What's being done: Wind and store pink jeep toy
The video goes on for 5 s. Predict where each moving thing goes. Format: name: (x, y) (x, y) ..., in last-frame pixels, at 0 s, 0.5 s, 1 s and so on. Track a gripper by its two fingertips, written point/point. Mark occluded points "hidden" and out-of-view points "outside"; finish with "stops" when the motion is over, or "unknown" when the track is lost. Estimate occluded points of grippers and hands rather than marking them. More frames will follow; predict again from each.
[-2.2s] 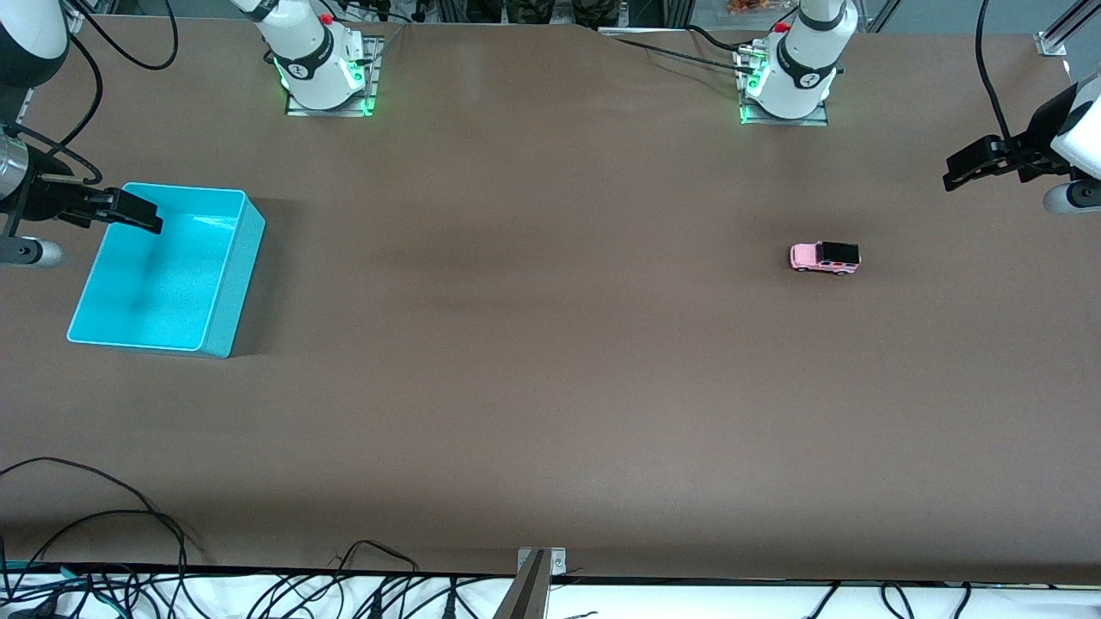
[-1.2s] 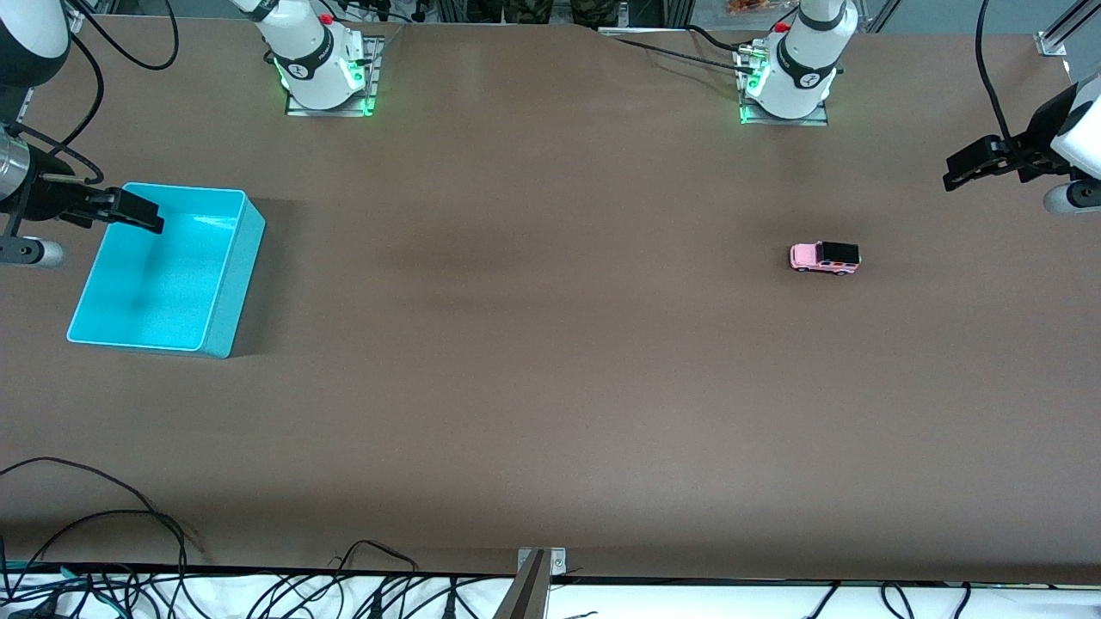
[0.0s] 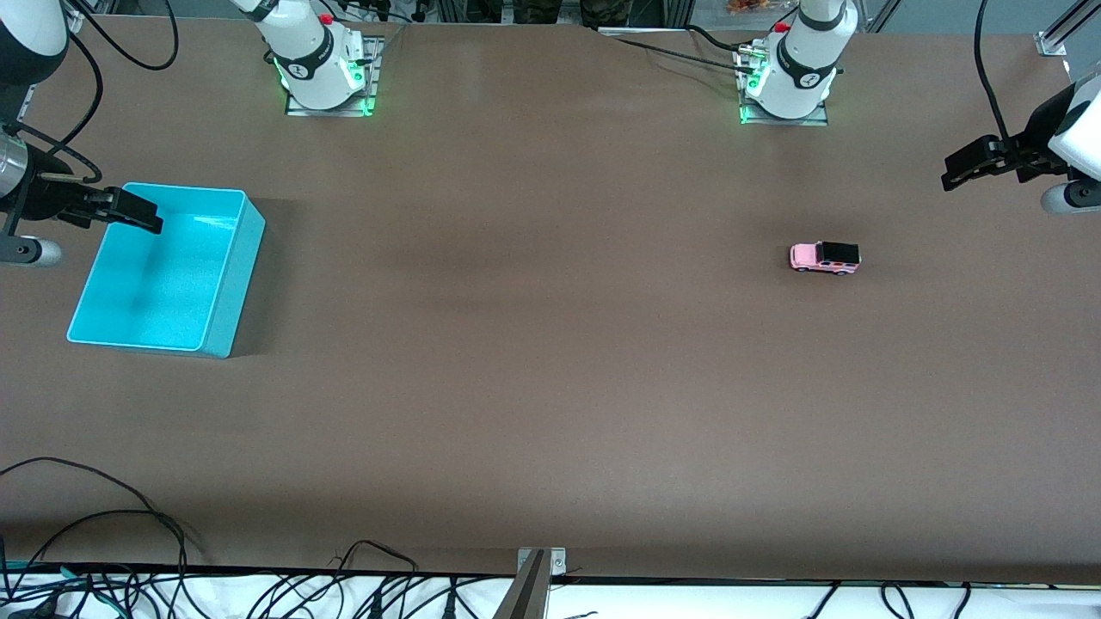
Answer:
robot's left gripper: (947, 182)/(1015, 175) (943, 181)/(1011, 175) (932, 186)/(999, 180) (925, 217)/(985, 210) (902, 226)/(958, 219) (893, 222)/(948, 215) (866, 237)/(915, 230) (853, 234)/(900, 227) (854, 235)/(902, 230) (840, 224)/(887, 228) (831, 222)/(876, 235)

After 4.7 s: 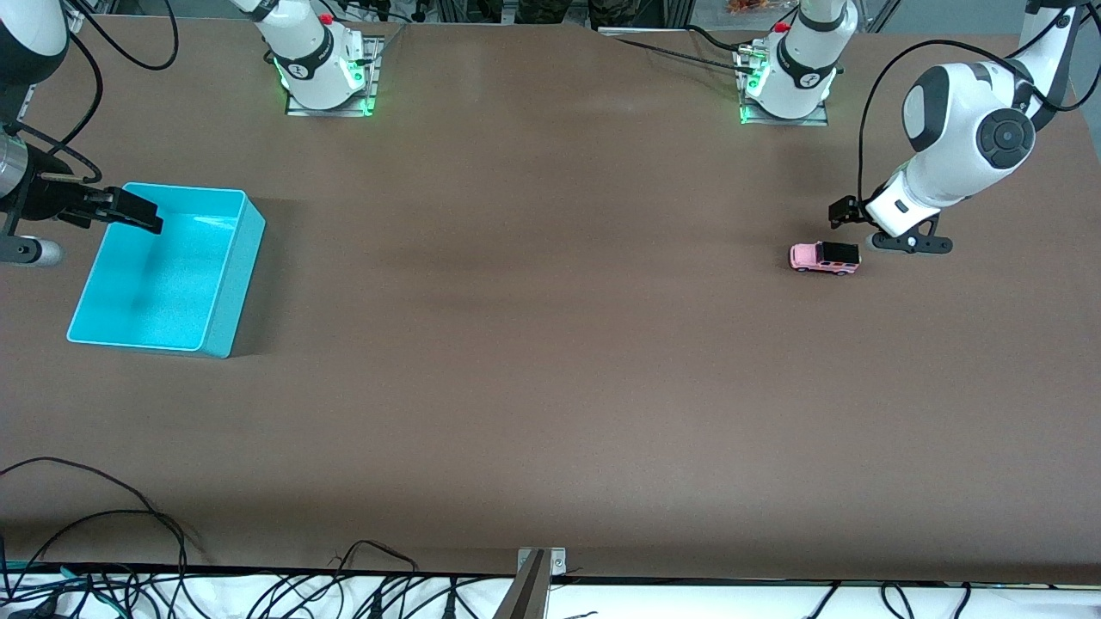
pink toy jeep: (824, 258) (824, 258) (824, 258) (824, 258) (824, 258) (826, 263) (827, 267) (820, 271) (810, 274) stops
robot's left gripper: (834, 223)/(880, 227) (829, 221)/(871, 240) (831, 225)/(861, 259) (834, 235)/(854, 273) (832, 236)/(847, 276) (832, 241)/(845, 280) (833, 255)/(839, 276) (830, 265)/(835, 287) (821, 265)/(826, 287) (807, 263)/(811, 285) (808, 264)/(812, 285)

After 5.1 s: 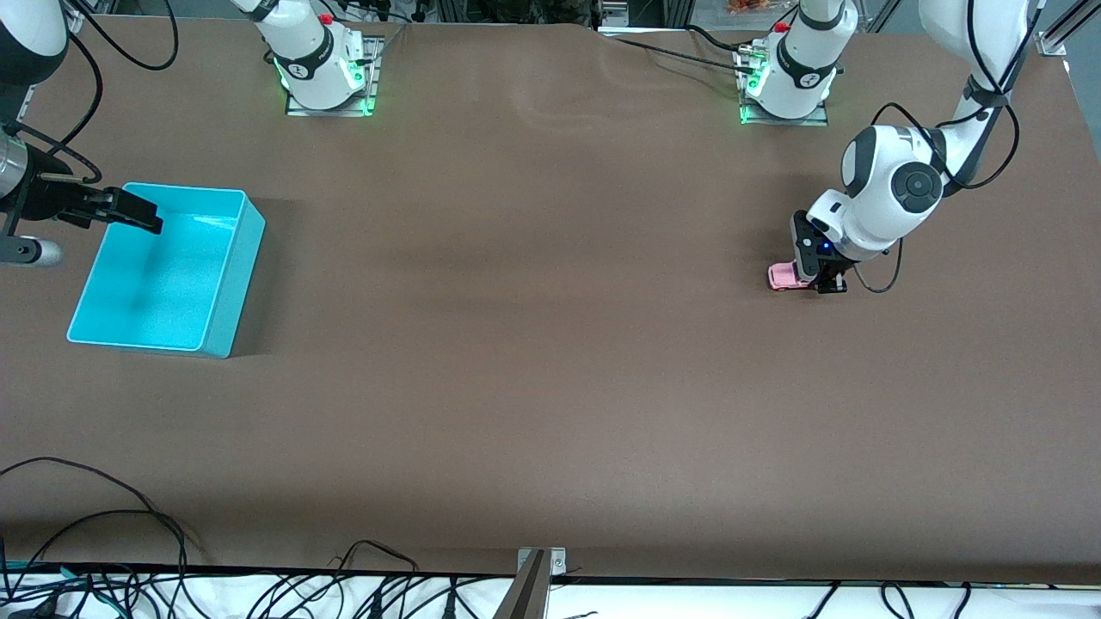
pink toy jeep: (803, 275) (821, 275) (838, 275) (852, 273) (870, 273) (885, 273) (896, 272) (891, 273) (870, 279) (869, 280) (858, 279)
robot's left gripper: (809, 264)/(813, 285) (827, 264)/(833, 285) (844, 263)/(850, 285) (858, 263)/(863, 285) (875, 263)/(880, 284) (895, 262)/(900, 283) (903, 262)/(909, 283) (900, 264)/(907, 289) (889, 270)/(897, 310) (890, 269)/(898, 310) (924, 253)/(933, 293)

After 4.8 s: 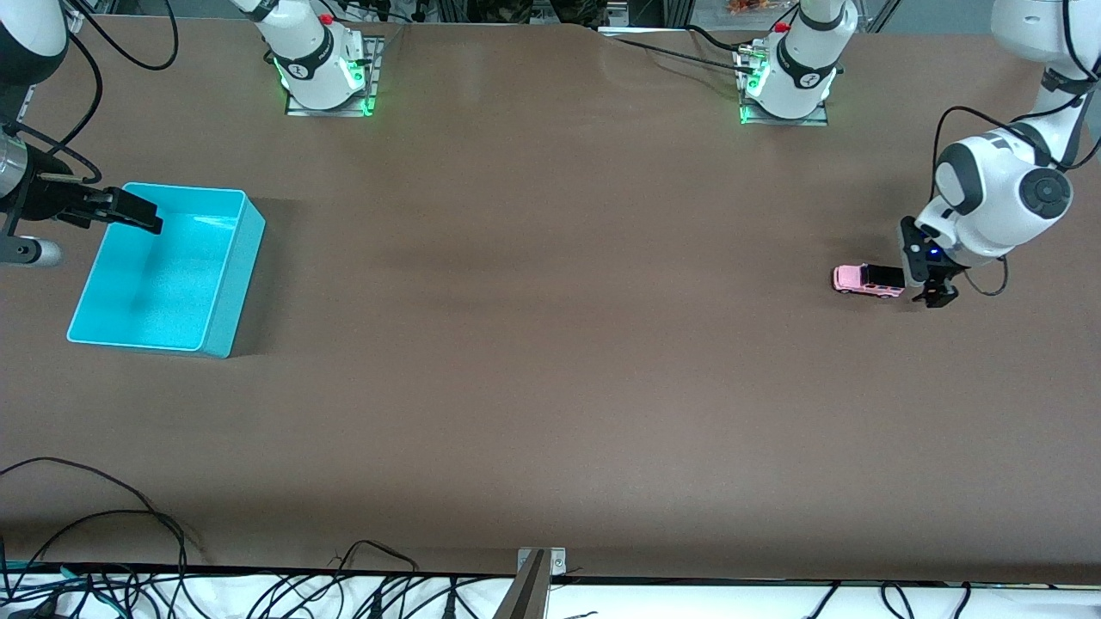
pink toy jeep: (869, 280) (842, 277) (814, 273) (756, 267) (653, 254) (536, 237) (426, 221) (336, 208) (287, 200) (273, 198) (273, 198)
robot's left gripper: (908, 259)/(918, 299) (915, 246)/(925, 286) (893, 242)/(905, 282) (891, 245)/(903, 285) (893, 249)/(911, 289) (927, 255)/(955, 296) (947, 249)/(985, 289) (952, 246)/(995, 287) (948, 242)/(994, 284) (957, 227)/(1009, 269) (967, 189)/(1031, 226)
robot's right gripper: (92, 222)/(156, 227) (92, 222)/(156, 227) (92, 222)/(156, 227) (92, 222)/(156, 227) (92, 222)/(156, 227) (92, 222)/(156, 227) (92, 222)/(156, 227) (93, 222)/(156, 227) (110, 223)/(175, 225) (141, 212)/(203, 203) (170, 184)/(226, 170)

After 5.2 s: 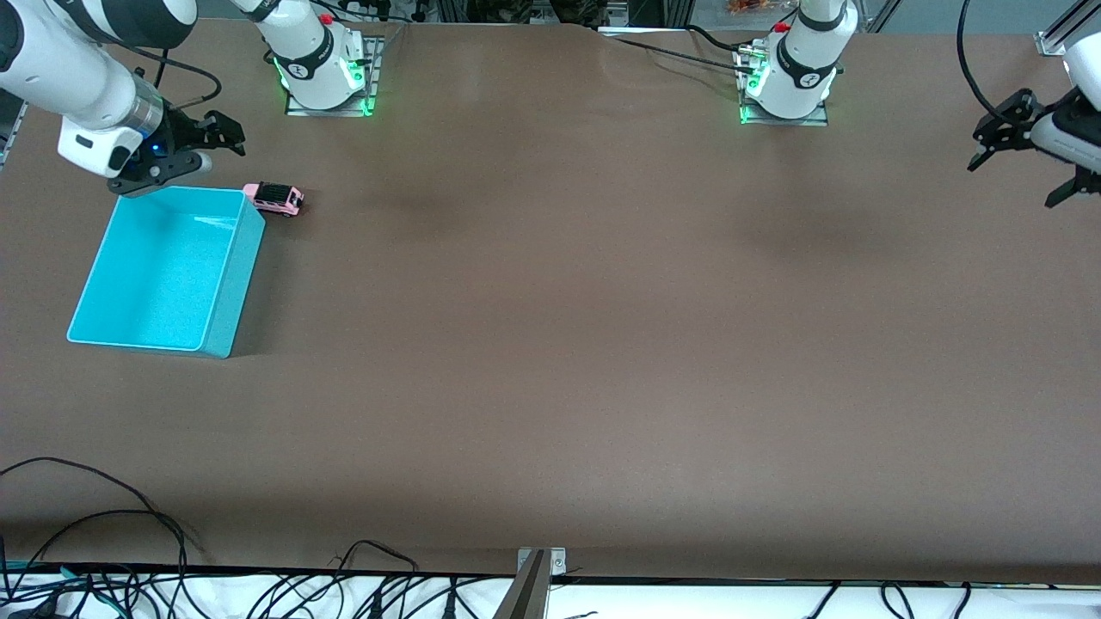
pink toy jeep: (273, 198) (273, 198) (273, 198) (273, 198) (273, 199) (278, 206) (291, 220) (263, 235) (193, 239) (170, 241) (188, 244)
robot's left gripper: (975, 166)/(1045, 199) (952, 150)/(1028, 161) (953, 154)/(1029, 155) (964, 161)/(1038, 159) (953, 170)/(1026, 168) stops
robot's right gripper: (187, 169)/(238, 152) (217, 205)/(248, 168) (255, 223)/(272, 183) (272, 221)/(285, 182) (271, 223)/(282, 185) (279, 219)/(284, 196) (297, 236)/(303, 212) (264, 253)/(271, 226) (185, 252)/(196, 226) (170, 253)/(180, 229) (188, 256)/(196, 233)

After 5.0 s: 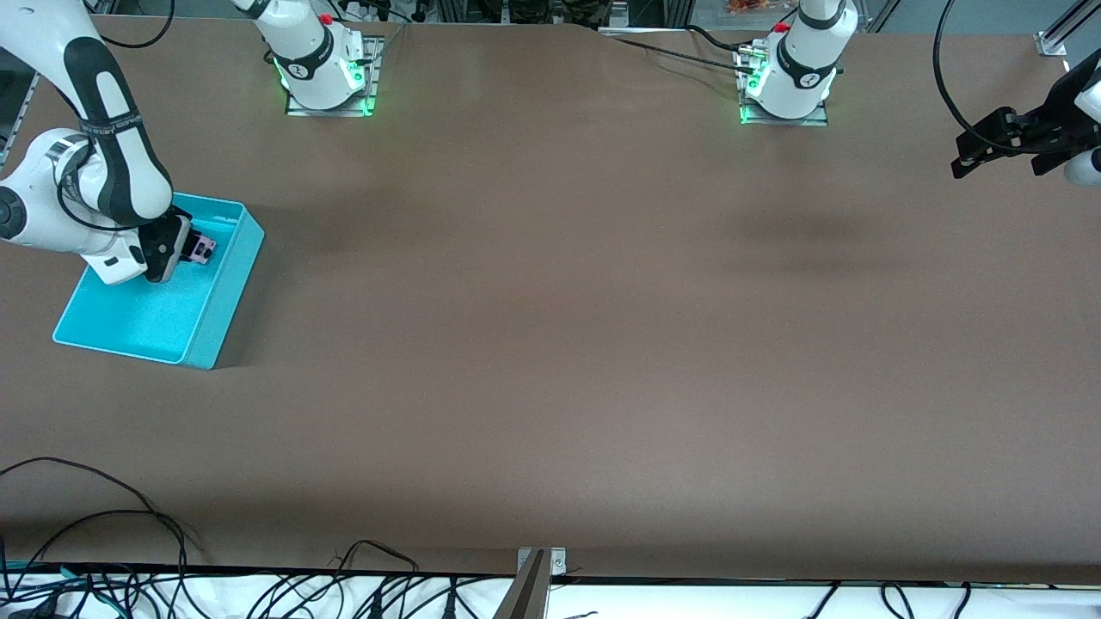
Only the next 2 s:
robot's right gripper: (188, 256)/(196, 233) (176, 272)/(191, 231) (135, 298)/(158, 252) (130, 287)/(180, 258) (124, 264)/(183, 267)

